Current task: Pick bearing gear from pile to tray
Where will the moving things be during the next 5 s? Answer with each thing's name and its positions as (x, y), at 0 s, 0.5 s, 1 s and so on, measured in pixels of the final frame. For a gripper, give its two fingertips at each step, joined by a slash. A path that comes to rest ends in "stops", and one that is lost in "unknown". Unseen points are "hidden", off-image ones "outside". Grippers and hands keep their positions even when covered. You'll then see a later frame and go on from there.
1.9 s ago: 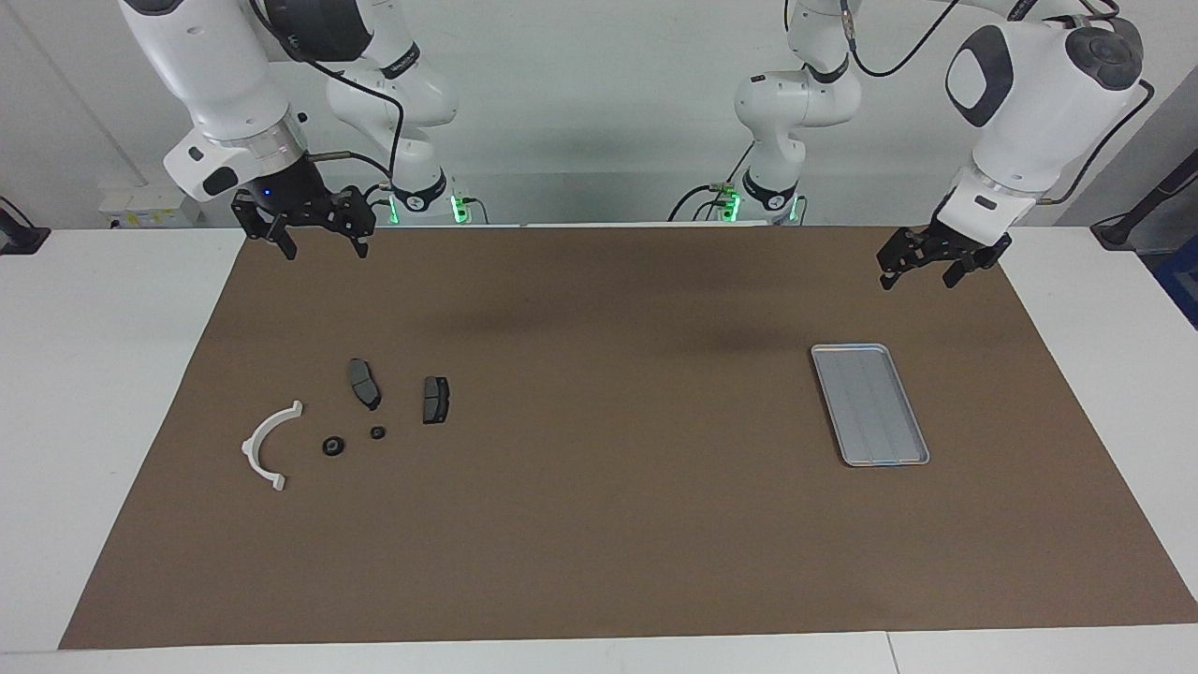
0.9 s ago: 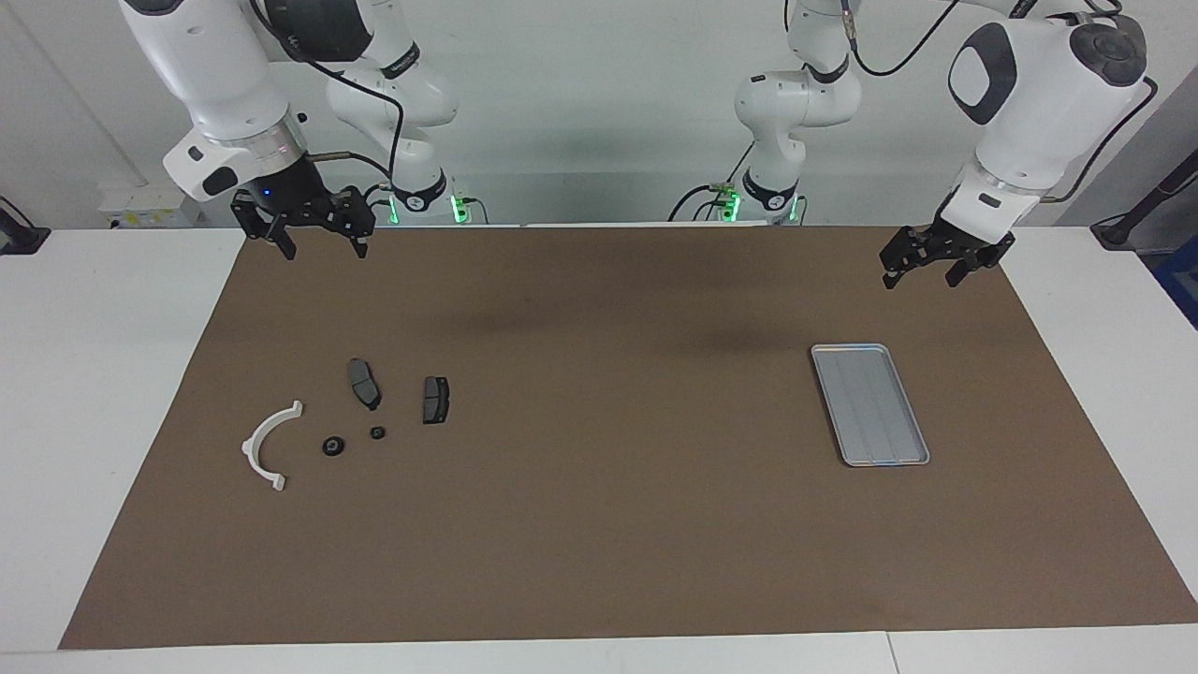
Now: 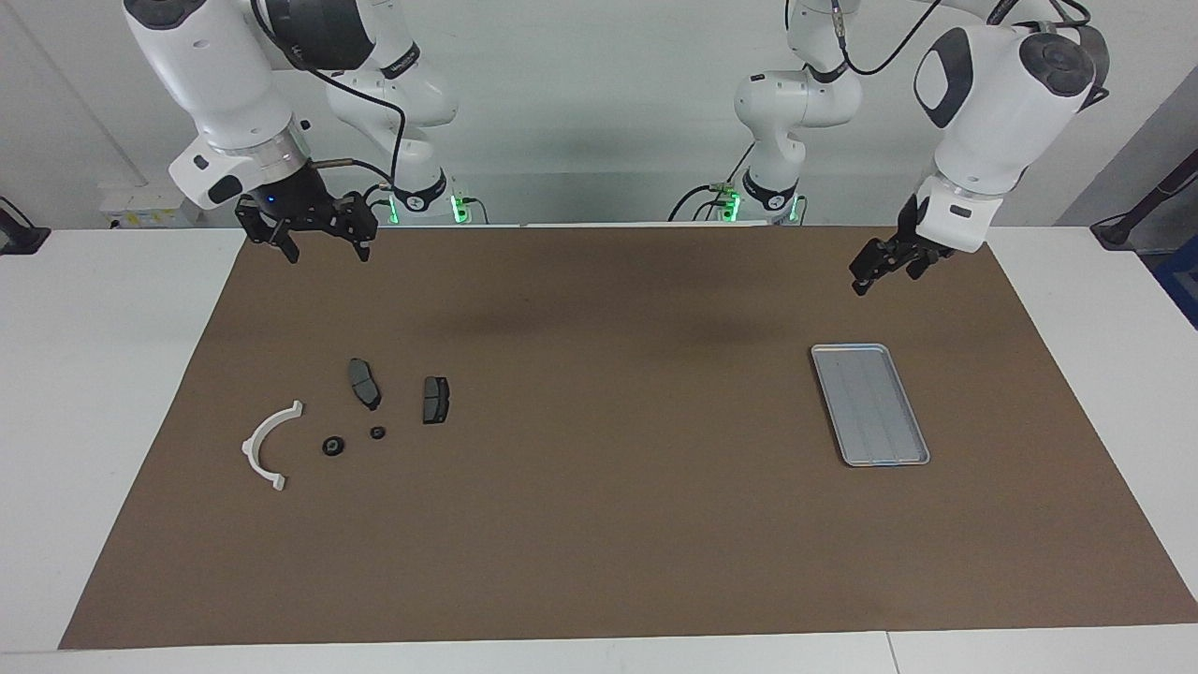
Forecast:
larger black bearing gear: (333, 446) (333, 446) (333, 446) (333, 446) (333, 446) (333, 446) (333, 446) (333, 446) (331, 444) (336, 432) (485, 386)
robot's left gripper: (862, 290)/(911, 275) (812, 312)/(855, 291) (772, 333)/(810, 310) (741, 354)/(777, 331) (736, 360)/(771, 337) (707, 372)/(740, 348) stops
robot's right gripper: (297, 258)/(362, 256) (281, 274)/(346, 275) (293, 349)/(354, 349) (289, 411)/(349, 409) (300, 441)/(358, 438) (300, 454)/(356, 449) (302, 455)/(357, 450) (312, 452)/(358, 447) (324, 453)/(344, 450) (333, 428)/(356, 427) (490, 388)/(512, 391)

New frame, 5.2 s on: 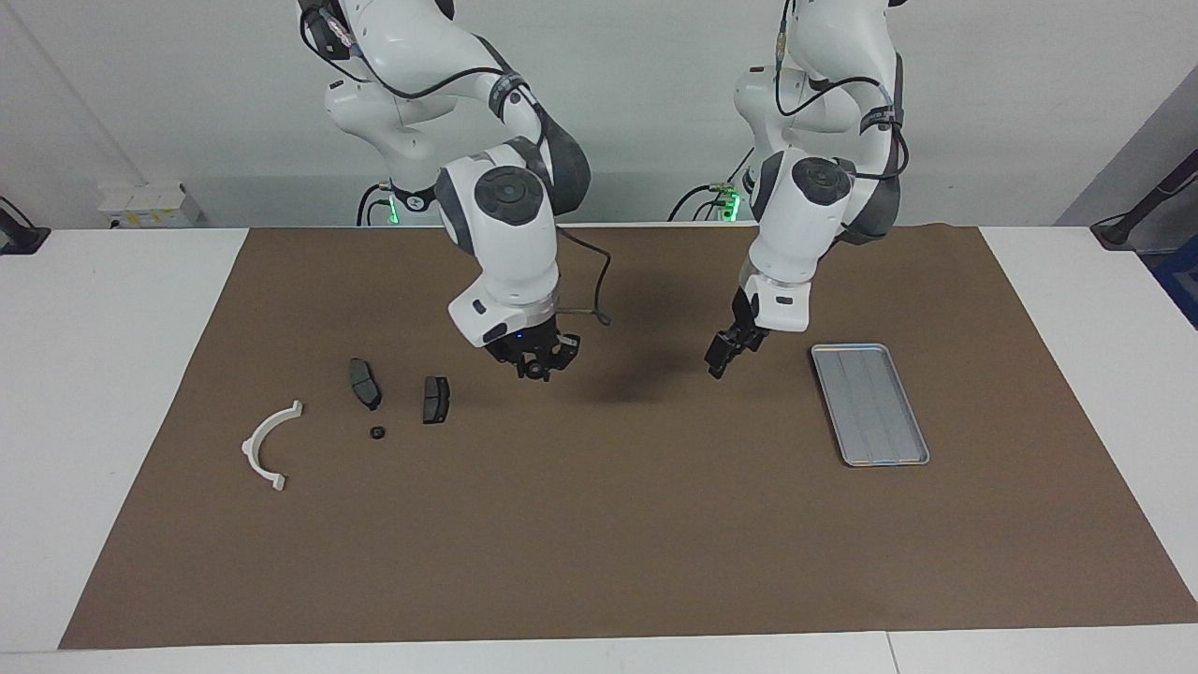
larger black bearing gear: (535, 371) (571, 359) (618, 358) (613, 373) (609, 378) (608, 378) (608, 378) (608, 378) hidden hidden hidden
robot's left gripper: (718, 375)/(750, 350) (763, 381)/(792, 352) (766, 385)/(795, 355) (758, 383)/(788, 355) (753, 385)/(784, 356) (745, 384)/(777, 356) (654, 398)/(694, 372) (587, 389)/(628, 364) (592, 398)/(632, 372) stops
robot's right gripper: (524, 375)/(545, 378) (577, 361)/(597, 365) (609, 364)/(627, 367) (604, 380)/(622, 384) (599, 383)/(618, 388) (566, 396)/(607, 405) (423, 425)/(471, 427) (333, 380)/(388, 382) (279, 316)/(349, 313) (243, 273)/(314, 273) (259, 265)/(329, 262)

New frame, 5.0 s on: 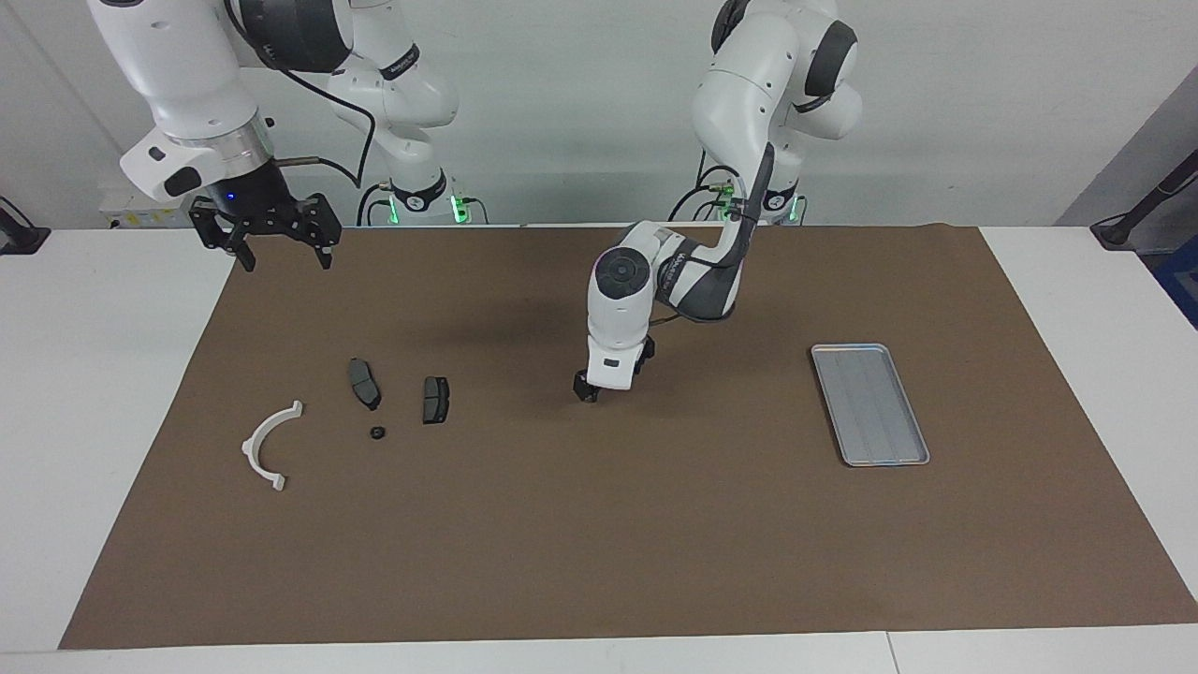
larger black bearing gear: hidden hidden hidden (612, 378) (633, 378) (669, 375) (769, 363) (838, 370) stops
robot's left gripper: (592, 399)/(631, 374) (592, 400)/(630, 375) (589, 393)/(626, 370) (599, 386)/(614, 377) (602, 387)/(616, 378) (660, 381)/(674, 371) (764, 368)/(779, 360) (841, 375)/(857, 370) stops
robot's right gripper: (260, 265)/(331, 262) (261, 261)/(332, 258) (261, 259)/(331, 257) (261, 258)/(329, 257) (261, 257)/(329, 256) (266, 276)/(334, 275) (299, 363)/(361, 361) (330, 409)/(389, 405) (339, 425)/(396, 420) (345, 433)/(401, 428) (356, 434)/(405, 430)

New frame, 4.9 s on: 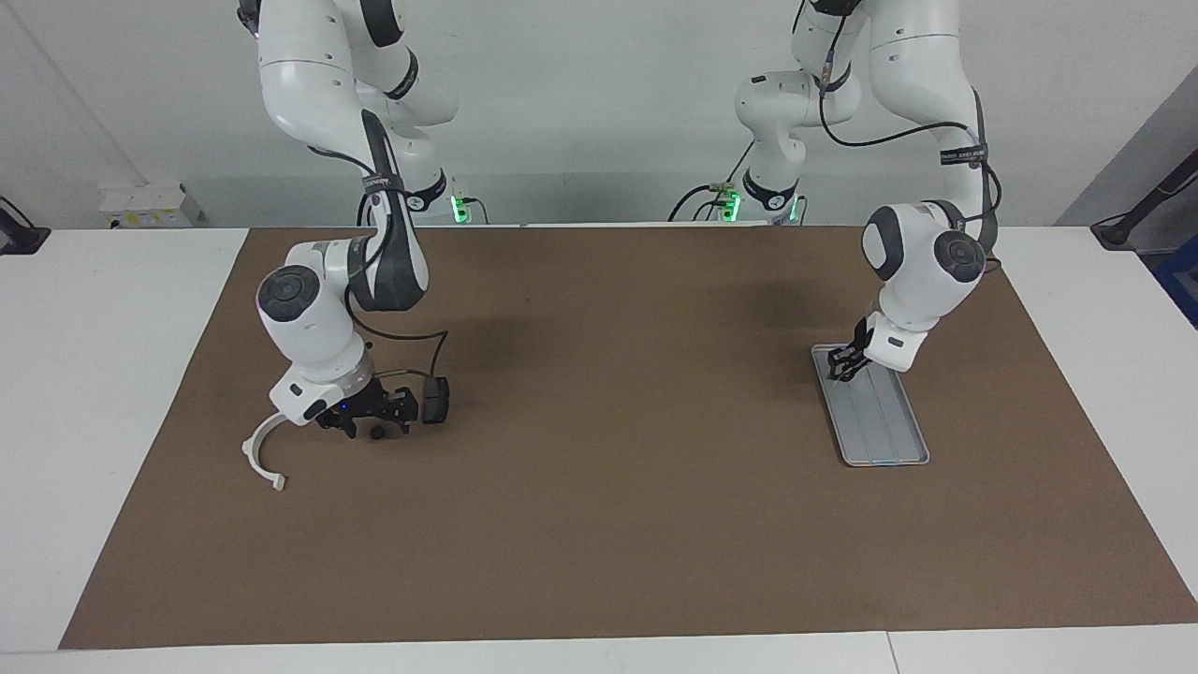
smaller black bearing gear: (378, 433) (378, 433) (378, 433) (386, 427) (444, 395) (563, 350) (599, 362) (608, 380) stops
robot's left gripper: (836, 376)/(851, 372) (832, 376)/(858, 367) (842, 375)/(871, 365) (828, 376)/(870, 362) (807, 379)/(847, 363) (800, 380)/(841, 362) (796, 380)/(835, 362) (789, 381)/(828, 362) (780, 384)/(818, 365) (731, 385)/(770, 365) (638, 398)/(679, 375)
robot's right gripper: (354, 434)/(404, 430) (357, 433)/(406, 428) (365, 432)/(397, 428) (373, 438)/(387, 436) (443, 388)/(458, 388) (568, 338)/(582, 340) (593, 362)/(606, 365) (603, 384)/(615, 386) (586, 387)/(620, 393) (476, 395)/(535, 400) (283, 371)/(353, 362)

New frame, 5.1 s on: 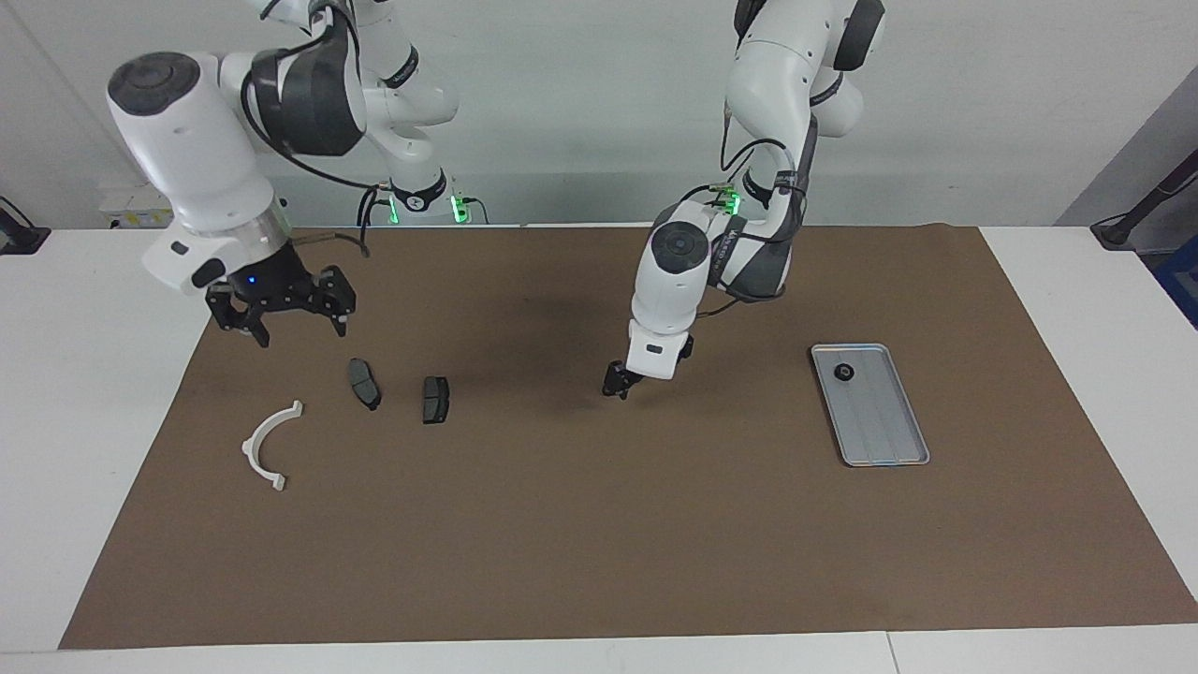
smaller black bearing gear: (606, 389) (606, 389) (606, 389) (606, 389) (607, 390) (628, 394) (721, 388) (841, 371) (863, 374) (874, 379) (872, 382)
robot's left gripper: (623, 396)/(665, 374) (589, 388)/(627, 368) (594, 395)/(627, 376) (593, 397)/(621, 381) (599, 395)/(609, 389) (624, 402)/(633, 395) (726, 389)/(736, 383) (840, 376)/(851, 371) (868, 383)/(878, 379) stops
robot's right gripper: (269, 341)/(340, 332) (274, 267)/(341, 262) (270, 263)/(338, 260) (255, 258)/(325, 256) stops

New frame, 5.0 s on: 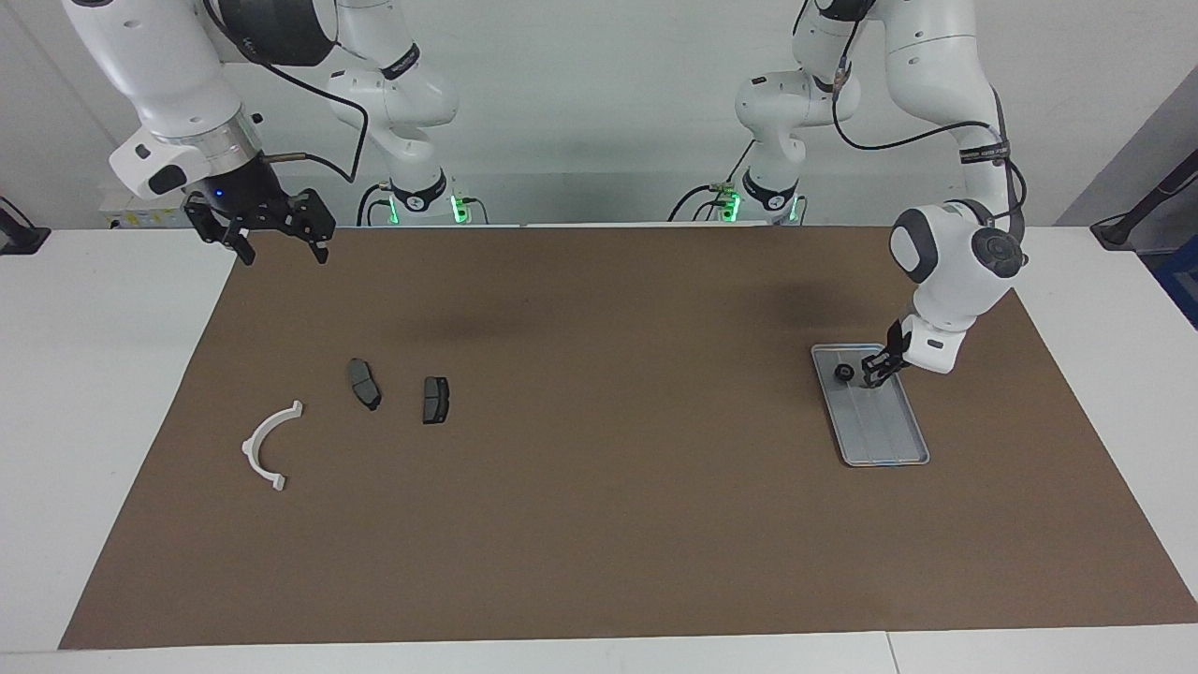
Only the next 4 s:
robot's left gripper: (870, 383)/(880, 379) (868, 384)/(881, 379) (866, 386)/(894, 374) (883, 354)/(923, 337) (908, 303)/(952, 287) (914, 281)/(959, 265) (915, 307)/(962, 292) (898, 303)/(947, 289) (902, 287)/(952, 273)

